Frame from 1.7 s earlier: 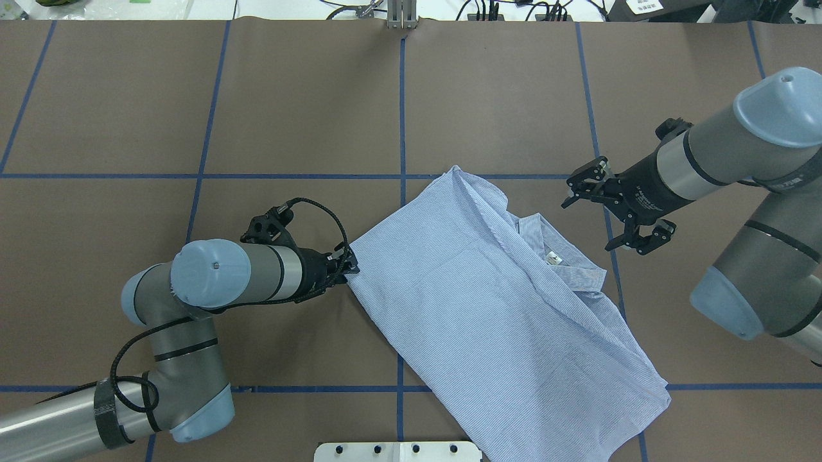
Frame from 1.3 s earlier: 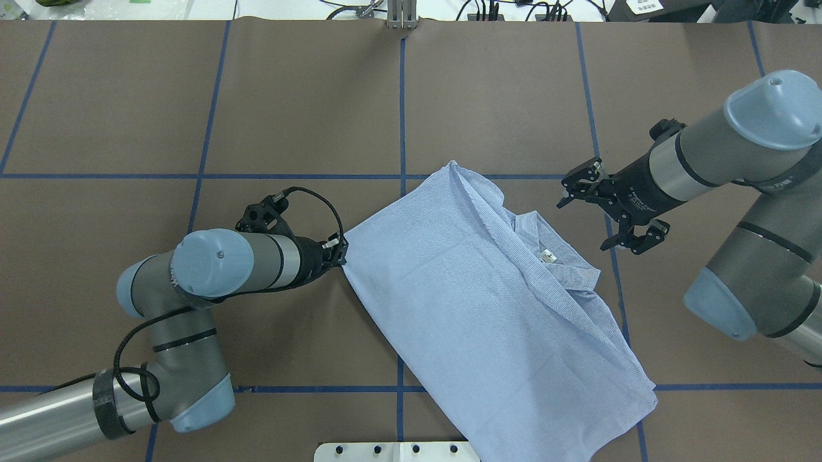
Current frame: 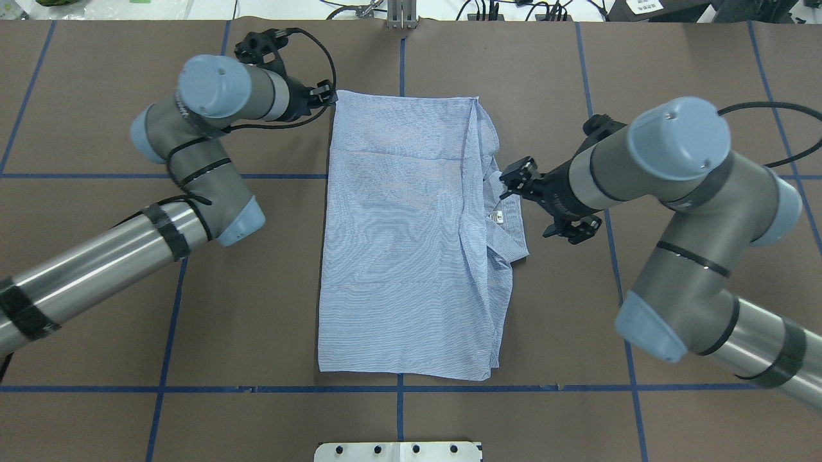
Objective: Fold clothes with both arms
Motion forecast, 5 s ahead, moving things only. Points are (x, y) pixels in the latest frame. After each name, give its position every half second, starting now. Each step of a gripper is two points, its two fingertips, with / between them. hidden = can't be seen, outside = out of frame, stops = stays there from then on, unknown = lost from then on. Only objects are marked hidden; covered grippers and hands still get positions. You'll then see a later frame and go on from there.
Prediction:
robot's left gripper: (317, 107)/(336, 100) (253, 122)/(291, 107) (248, 120)/(286, 105) (247, 117)/(285, 101) (246, 112)/(285, 96) (239, 112)/(280, 95) (232, 114)/(272, 97) (226, 117)/(267, 100) stops
robot's right gripper: (507, 197)/(547, 231) (454, 249)/(503, 263) (464, 271)/(512, 269) (514, 258)/(561, 248) (536, 257)/(585, 249) (491, 278)/(540, 293) (467, 301)/(500, 341) (458, 323)/(483, 368) (463, 320)/(484, 364) (462, 319)/(483, 363) (464, 329)/(478, 357)

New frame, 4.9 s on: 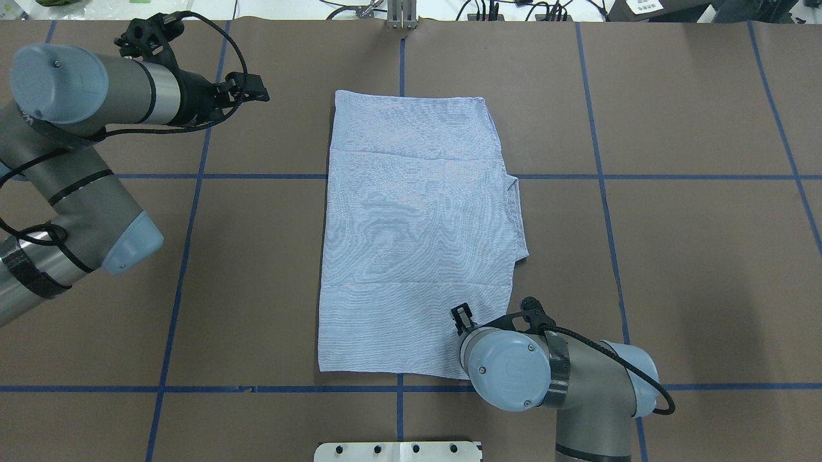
robot's left gripper: (225, 114)/(266, 96) (225, 114)/(266, 97) (225, 117)/(266, 98) (225, 117)/(266, 98) (225, 116)/(266, 98) (225, 116)/(265, 97) (216, 119)/(256, 100) (239, 162)/(275, 136) (282, 299)/(314, 265) (301, 373)/(330, 342) (320, 376)/(346, 349)
robot's right gripper: (462, 324)/(480, 361) (468, 337)/(475, 350) (467, 333)/(485, 369) (464, 339)/(487, 381) (467, 337)/(488, 376) (469, 341)/(483, 369) (471, 351)/(472, 352) (476, 348)/(477, 350) stops

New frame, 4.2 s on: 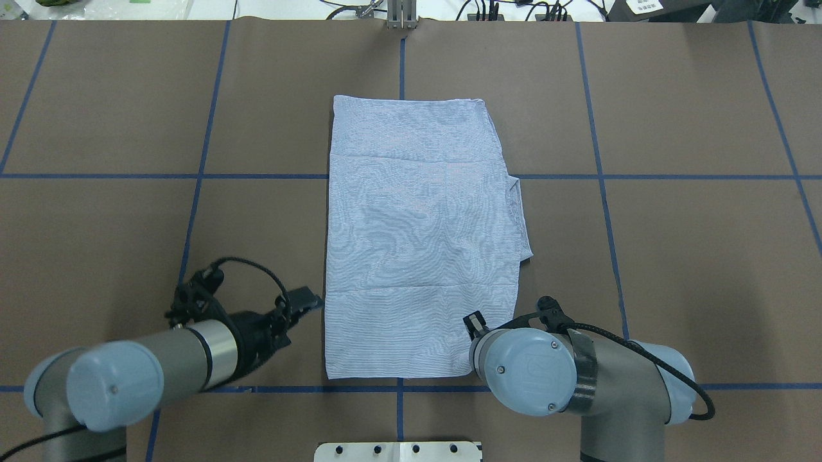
light blue striped shirt: (419, 240) (419, 240) (419, 240) (419, 241) (419, 251) (420, 261) (417, 234) (418, 220) (417, 216) (414, 210) (412, 205)
robot's left gripper: (290, 340)/(321, 306) (308, 375)/(336, 346) (323, 376)/(347, 351) (332, 370)/(344, 357) (337, 361)/(337, 361) (345, 367)/(345, 367) (346, 304)/(347, 303) (336, 237)/(337, 236) (324, 188)/(325, 188) (331, 158)/(332, 157) (297, 131)/(314, 116)
robot's right gripper: (483, 349)/(483, 351) (482, 349)/(483, 350) (482, 347)/(483, 349) (483, 346)/(484, 348) (484, 345)/(485, 347) (497, 349)/(498, 351) (513, 280)/(513, 282) (487, 212)/(488, 213) (471, 180)/(471, 182) (467, 164)/(468, 167) (464, 123)/(484, 147)

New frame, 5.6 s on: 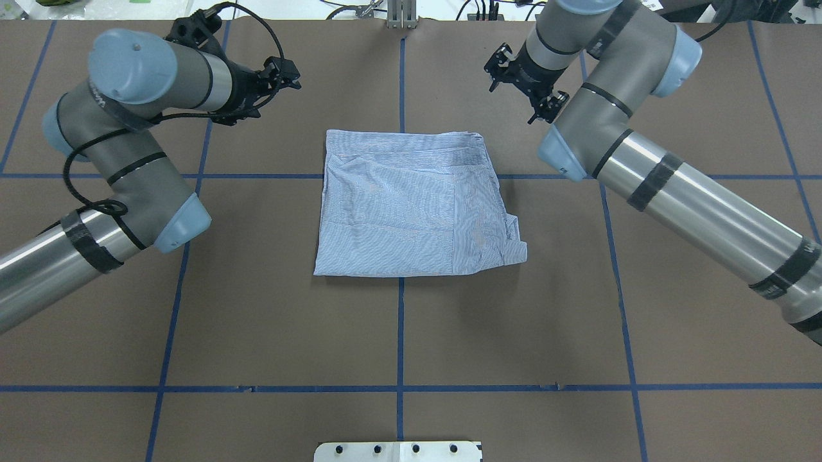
robot's left gripper: (261, 111)/(298, 85) (175, 97)/(219, 90) (20, 71)/(67, 90) outside outside outside outside outside outside outside outside
robot's right gripper: (497, 90)/(533, 119) (608, 83)/(653, 97) (734, 121)/(781, 122) (818, 146)/outside outside outside outside outside outside outside outside

